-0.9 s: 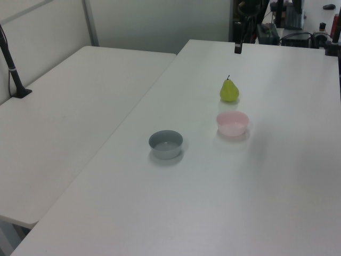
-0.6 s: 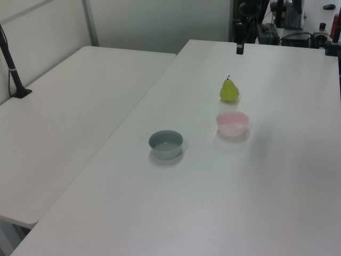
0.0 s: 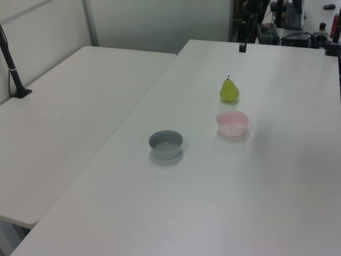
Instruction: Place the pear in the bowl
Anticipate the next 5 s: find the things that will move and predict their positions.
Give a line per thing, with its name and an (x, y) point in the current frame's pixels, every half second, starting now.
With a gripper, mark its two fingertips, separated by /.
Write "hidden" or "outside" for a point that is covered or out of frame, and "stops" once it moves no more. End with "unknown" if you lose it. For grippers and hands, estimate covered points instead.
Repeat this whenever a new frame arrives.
green pear: (229, 92) (229, 92) (229, 92) (229, 92) (228, 92) (229, 71) (232, 61) (233, 89) (233, 110) (232, 117) (233, 120)
gripper: (249, 42)/(242, 52) (246, 46)/(243, 56) (236, 73)/(232, 84) (234, 86)/(225, 96) (231, 90)/(224, 98) (230, 76)/(222, 83) (233, 60)/(227, 67) (236, 94)/(232, 103) (232, 107)/(228, 116) (232, 114)/(228, 124) (232, 115)/(228, 125)

